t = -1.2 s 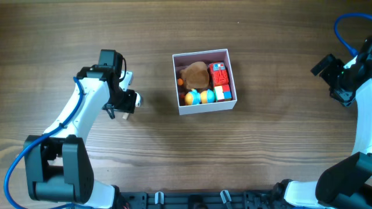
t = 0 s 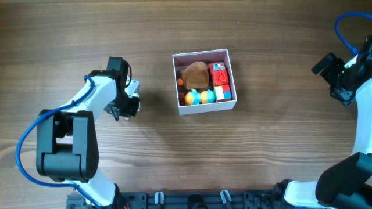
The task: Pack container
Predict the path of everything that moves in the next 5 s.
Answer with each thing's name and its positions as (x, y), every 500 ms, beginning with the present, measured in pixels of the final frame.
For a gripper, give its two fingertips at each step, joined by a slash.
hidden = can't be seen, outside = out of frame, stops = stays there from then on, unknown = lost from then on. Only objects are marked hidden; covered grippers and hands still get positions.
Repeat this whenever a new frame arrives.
white rattle drum with wooden handle: (132, 105) (136, 94) (202, 65) hidden hidden hidden (206, 91) stops
robot's left gripper: (129, 114)/(129, 114) (130, 102)/(131, 102) (198, 81)/(199, 81) (206, 95)/(207, 95) (191, 94)/(216, 101) (150, 58)/(188, 64) (30, 84)/(74, 64) stops
robot's right gripper: (316, 68)/(337, 90) (315, 68)/(337, 90) (315, 68)/(336, 90) (315, 68)/(336, 90) (315, 68)/(336, 90) (315, 68)/(336, 90) (315, 68)/(336, 90) (314, 65)/(335, 87) (305, 63)/(338, 77) (281, 116)/(321, 111) (260, 121)/(292, 115)

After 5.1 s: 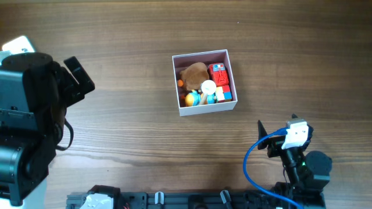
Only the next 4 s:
robot's left gripper: (32, 84)/(75, 64) (32, 84)/(75, 64) (32, 84)/(75, 64) (20, 97)/(60, 72) (64, 112)/(92, 95) (83, 122)/(108, 110) (88, 123)/(112, 112) stops

